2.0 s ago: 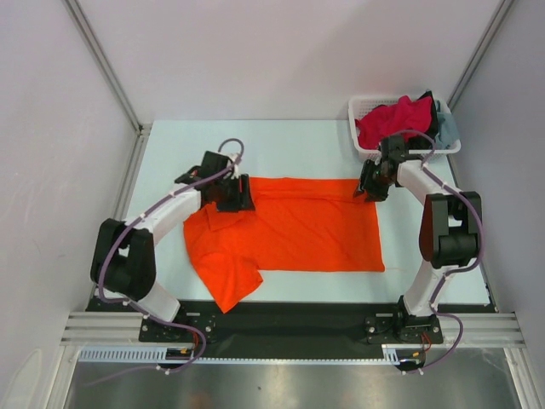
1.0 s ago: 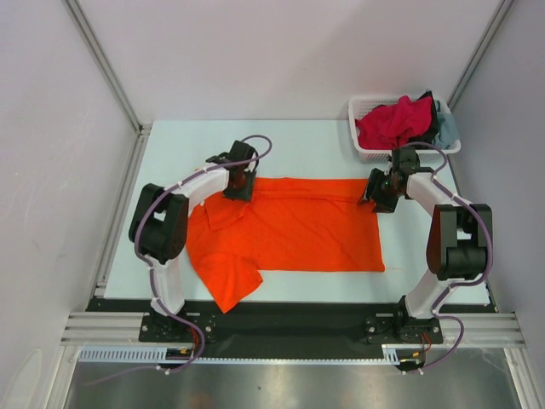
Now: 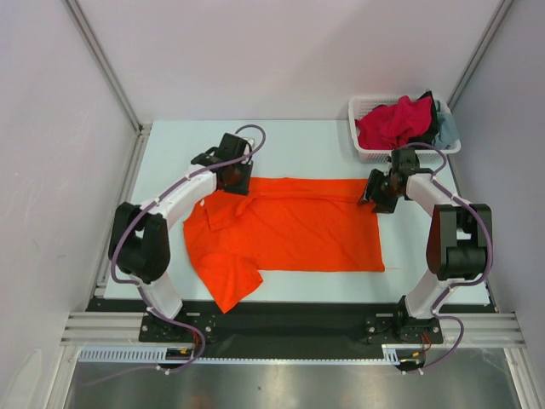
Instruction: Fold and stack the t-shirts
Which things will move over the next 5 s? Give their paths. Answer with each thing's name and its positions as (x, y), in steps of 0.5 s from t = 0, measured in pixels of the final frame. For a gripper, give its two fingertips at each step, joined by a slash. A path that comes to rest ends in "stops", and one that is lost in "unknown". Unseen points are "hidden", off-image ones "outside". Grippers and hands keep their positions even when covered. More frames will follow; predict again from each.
orange t-shirt: (276, 230) (276, 230) (276, 230) (276, 230) (276, 230) (276, 230) (276, 230) (276, 230) (276, 230) (270, 227) (266, 225)
robot's left gripper: (241, 192)/(247, 193) (248, 211)/(255, 213) (239, 209)/(246, 211) (236, 205)/(244, 207) (238, 207)/(238, 207) (248, 214)/(248, 214) (243, 212)/(257, 214) (195, 175)/(219, 170) (199, 181)/(211, 177) (193, 173)/(193, 173) (178, 176)/(193, 167)
robot's right gripper: (359, 204)/(372, 210) (359, 204)/(372, 211) (359, 205)/(372, 211) (359, 205)/(372, 211) (359, 206)/(372, 212) (358, 206)/(372, 212) (357, 206)/(370, 212) (356, 196)/(373, 205) (357, 198)/(374, 208) (365, 193)/(377, 200) (362, 191)/(374, 198)

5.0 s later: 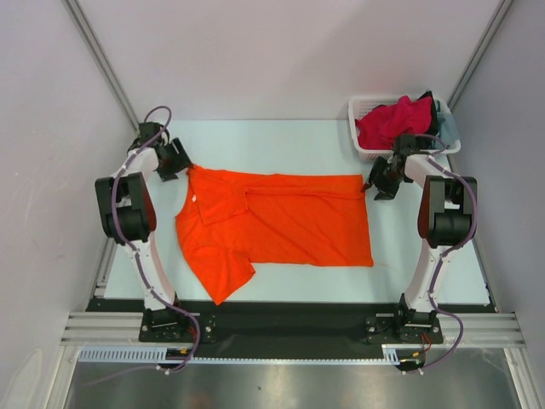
orange t-shirt: (266, 225) (266, 225) (266, 225) (266, 225) (267, 224) (279, 220) stops
robot's left gripper: (179, 176)/(194, 167) (212, 193)/(228, 189) (225, 187)/(239, 184) (225, 204)/(238, 200) (218, 203)/(231, 198) (202, 231)/(215, 222) (201, 269)/(211, 259) (205, 269)/(212, 261) (210, 265)/(210, 265) stops
robot's right gripper: (362, 191)/(374, 198) (361, 195)/(366, 198) (360, 186)/(374, 193) (355, 176)/(364, 180) (365, 180)/(365, 180) (378, 178)/(389, 183) (387, 175)/(405, 185) (366, 230)/(384, 240) (382, 254)/(391, 263) (379, 257)/(387, 266) (380, 264)/(380, 264)

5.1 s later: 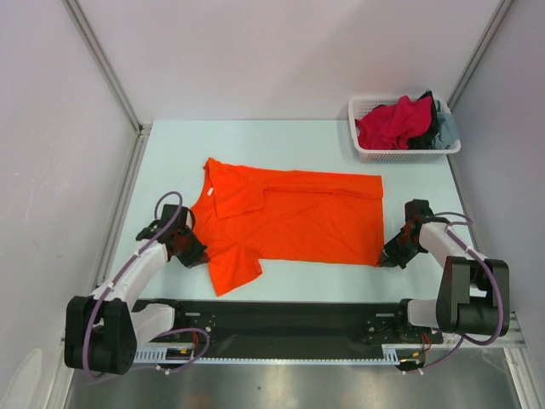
orange t-shirt: (280, 219) (284, 211) (288, 202) (287, 198) (287, 196) (287, 196) (287, 196) (287, 196) (287, 200) (288, 205) (288, 205)
robot's left gripper: (207, 259)/(207, 259) (208, 230)/(208, 230) (212, 191)/(212, 191) (217, 179)/(217, 179) (214, 179)/(214, 179) (192, 190)/(209, 181) (188, 222)/(201, 212) (191, 224)/(200, 215) (193, 218)/(193, 218) (181, 229)/(191, 219) (224, 215)/(232, 210)
robot's right gripper: (380, 264)/(380, 264) (385, 240)/(385, 240) (377, 219)/(377, 219) (379, 199)/(379, 199) (379, 200)/(381, 201) (381, 194)/(399, 205) (366, 223)/(380, 237) (368, 218)/(380, 231) (383, 229)/(383, 229) (386, 226)/(400, 235) (302, 209)/(302, 209)

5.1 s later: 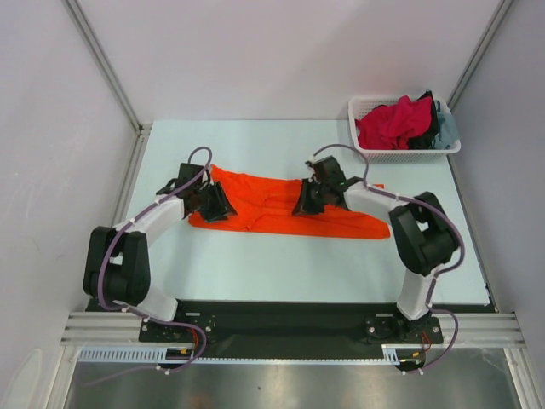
robot's left gripper: (227, 217)/(235, 213) (229, 213)/(237, 209) (231, 214)/(237, 211) (234, 205)/(240, 202) (236, 207)/(243, 203) (240, 207)/(247, 203) (243, 207)/(250, 202) (243, 206)/(249, 202) (243, 205)/(250, 201) (232, 210)/(241, 204) (197, 229)/(208, 215)
robot's right gripper: (293, 213)/(293, 213) (268, 224)/(268, 224) (265, 214)/(265, 214) (270, 205)/(270, 205) (271, 197)/(271, 197) (299, 203)/(302, 203) (322, 208)/(328, 209) (329, 194)/(340, 195) (347, 210)/(356, 212) (349, 199)/(364, 202) (379, 220)/(396, 235)

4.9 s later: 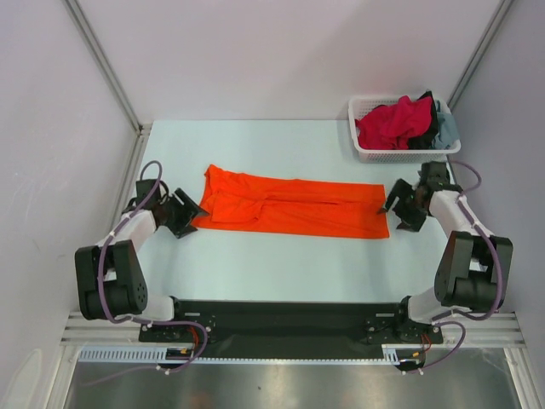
orange t-shirt: (288, 205) (288, 205) (288, 204) (281, 200) (262, 197) (252, 204) (253, 204) (253, 204) (253, 204) (253, 213) (253, 225)
robot's left gripper: (197, 228)/(208, 214) (197, 229)/(206, 215) (198, 223)/(200, 221) (191, 190)/(191, 190) (197, 147)/(197, 147) (197, 142)/(202, 136) (196, 172)/(207, 163) (222, 217)/(236, 212) (217, 216)/(231, 210) (202, 188)/(213, 181) (200, 148)/(210, 141)
robot's right gripper: (377, 213)/(396, 226) (375, 229)/(388, 244) (379, 233)/(382, 238) (353, 247)/(353, 247) (287, 272)/(287, 272) (232, 293)/(246, 294) (303, 233)/(319, 236) (310, 261)/(320, 264) (303, 262)/(309, 264) (301, 285)/(301, 285) (284, 237)/(298, 240)

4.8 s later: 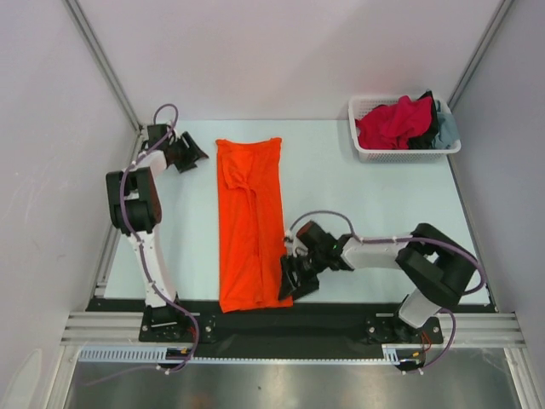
orange t-shirt: (253, 225) (253, 225) (253, 225) (252, 222) (253, 214) stops
robot's left gripper: (198, 165)/(208, 157) (212, 148)/(220, 142) (219, 149)/(224, 141) (225, 142)/(225, 142) (233, 135)/(236, 129) (194, 149)/(204, 141) (208, 237)/(222, 230) (207, 269)/(218, 260) (211, 282)/(219, 275) (211, 287)/(216, 282) (213, 286)/(214, 286)
robot's right gripper: (280, 297)/(292, 297) (282, 173)/(295, 176) (272, 152)/(282, 157) (275, 149)/(276, 149) (291, 140)/(293, 142) (306, 147)/(319, 156) (290, 230)/(306, 234) (275, 266)/(291, 271) (277, 279)/(290, 285) (273, 283)/(284, 289) (269, 283)/(278, 289)

